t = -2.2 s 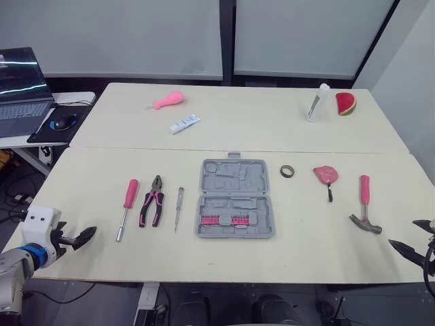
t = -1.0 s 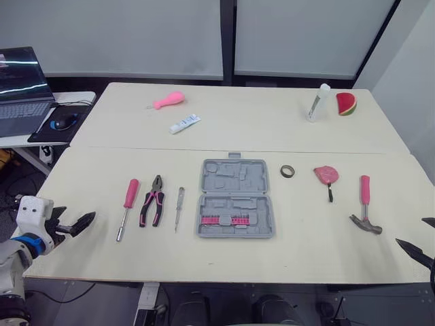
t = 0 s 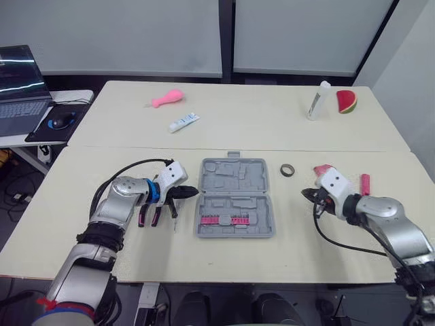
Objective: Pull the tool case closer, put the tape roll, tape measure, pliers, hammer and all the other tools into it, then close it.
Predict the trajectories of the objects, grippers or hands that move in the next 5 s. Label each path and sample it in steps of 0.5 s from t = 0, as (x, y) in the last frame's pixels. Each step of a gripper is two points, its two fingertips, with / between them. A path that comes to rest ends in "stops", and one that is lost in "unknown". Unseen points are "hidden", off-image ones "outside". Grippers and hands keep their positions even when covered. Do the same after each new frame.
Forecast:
gray tool case: (235, 198) (236, 197) (237, 197) (240, 202) (244, 214) (248, 227) (250, 234) (251, 241) (251, 245) stops
left gripper: (199, 192)/(196, 190) (203, 191)/(201, 189) (207, 192)/(205, 190) (209, 197)/(207, 196) (212, 209)/(210, 207) (215, 220)/(213, 218) (217, 227)/(215, 225) (218, 234)/(216, 232) (217, 238)/(215, 236) (216, 238)/(214, 237) (213, 237)/(211, 235)
right gripper: (301, 192)/(304, 190) (282, 192)/(284, 190) (271, 193)/(273, 191) (268, 198)/(270, 197) (274, 211)/(276, 210) (279, 222)/(281, 220) (282, 229)/(284, 228) (283, 236)/(285, 234) (283, 240)/(285, 238) (283, 240)/(285, 238) (287, 241)/(289, 238)

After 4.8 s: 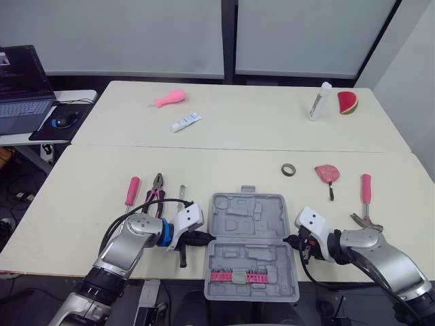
black tape roll: (287, 170) (287, 170) (287, 170) (287, 170) (287, 170) (287, 170) (287, 170) (287, 170) (287, 170) (283, 173) (258, 183)
left gripper: (216, 238)/(214, 237) (208, 236)/(205, 233) (166, 215)/(160, 212) (104, 213)/(91, 209) (117, 217)/(94, 209) (156, 207)/(138, 192) (194, 196)/(182, 174) (212, 196)/(204, 170) (217, 204)/(211, 175) (218, 211)/(214, 180) (203, 217)/(201, 186)
right gripper: (283, 240)/(285, 238) (293, 241)/(295, 238) (337, 239)/(342, 236) (404, 234)/(413, 232) (386, 234)/(404, 228) (349, 213)/(365, 205) (312, 192)/(325, 182) (293, 182)/(303, 170) (286, 178)/(293, 167) (275, 177)/(281, 166) (252, 188)/(257, 178)

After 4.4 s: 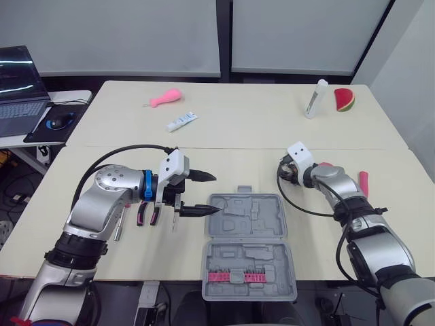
black tape roll: (287, 170) (263, 181) (238, 192) (221, 199) (217, 201) (214, 202) stops
left gripper: (221, 209)/(217, 179) (206, 216)/(203, 185) (191, 223)/(190, 192) (182, 227)/(183, 196) (184, 228)/(184, 196) (184, 229)/(184, 197) (184, 229)/(184, 197) (185, 229)/(185, 197) (185, 230)/(185, 198) (184, 231)/(183, 199) (175, 227)/(170, 199)
right gripper: (280, 175)/(285, 164) (256, 186)/(262, 176) (232, 196)/(238, 188) (216, 203)/(222, 196) (212, 204)/(218, 197) (209, 206)/(214, 198) (208, 207)/(213, 198) (209, 206)/(213, 199) (209, 205)/(213, 201) (208, 202)/(211, 198) (226, 194)/(230, 187)

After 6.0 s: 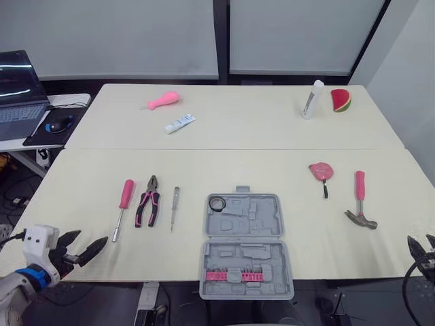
pink tape measure: (323, 173) (325, 174) (329, 175) (330, 175) (330, 175) (330, 175) (331, 178) (324, 203) (318, 226) (316, 243) (316, 253)
left gripper: (108, 236)/(82, 230) (139, 232)/(117, 219) (199, 212)/(187, 187) (242, 211)/(235, 179) (263, 211)/(255, 178) (266, 212)/(259, 179) (264, 213)/(258, 179) (252, 227)/(249, 192) (244, 239)/(244, 203) (241, 251)/(244, 213) (241, 262)/(246, 222)
right gripper: (408, 236)/(426, 234) (375, 229)/(409, 224) (342, 204)/(372, 195) (328, 190)/(345, 181) (324, 186)/(337, 181) (327, 186)/(334, 184) (331, 189)/(335, 187) (321, 215)/(325, 213) (315, 241)/(318, 239) (314, 259)/(318, 257) (314, 272)/(320, 268)

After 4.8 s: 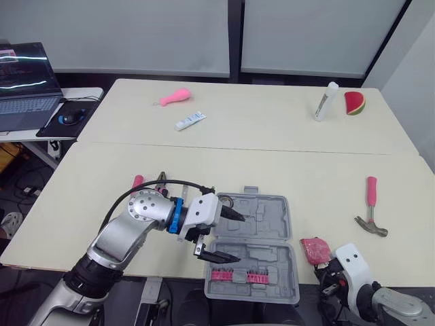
pink tape measure: (316, 252) (316, 255) (316, 255) (316, 255) (316, 254) (317, 252) (308, 236) (288, 209) (276, 209) (272, 207) (271, 204)
left gripper: (241, 259)/(245, 220) (242, 266)/(247, 225) (237, 267)/(244, 225) (237, 273)/(245, 229) (237, 270)/(244, 227) (237, 263)/(241, 222) (236, 247)/(237, 209) (236, 224)/(232, 191) stops
right gripper: (315, 270)/(318, 268) (312, 276)/(322, 269) (324, 289)/(335, 261) (322, 272)/(317, 236) (320, 271)/(315, 238) (317, 266)/(316, 238) (307, 248)/(307, 224) (288, 220)/(288, 198) (277, 217)/(274, 198) (273, 214)/(270, 193) (271, 207)/(269, 184)

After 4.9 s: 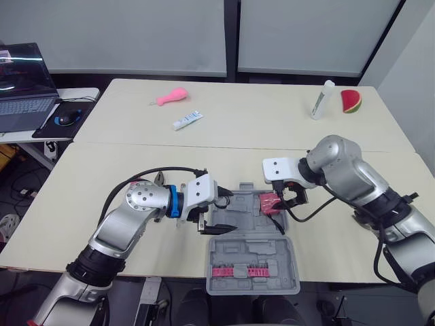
left gripper: (238, 228)/(234, 194) (234, 223)/(230, 192) (235, 223)/(232, 191) (237, 223)/(233, 190) (211, 211)/(202, 184) (178, 197)/(162, 178) (145, 183)/(122, 172) (125, 201)/(98, 195) (111, 217)/(81, 215) (122, 224)/(91, 221) (130, 230)/(99, 226)
right gripper: (272, 207)/(269, 182) (270, 205)/(268, 190) (271, 204)/(271, 192) (273, 203)/(273, 194) (291, 201)/(294, 194) (313, 199)/(319, 193) (335, 197)/(344, 192) (344, 209)/(365, 200) (346, 219)/(376, 205) (324, 220)/(344, 195) (307, 220)/(319, 187)

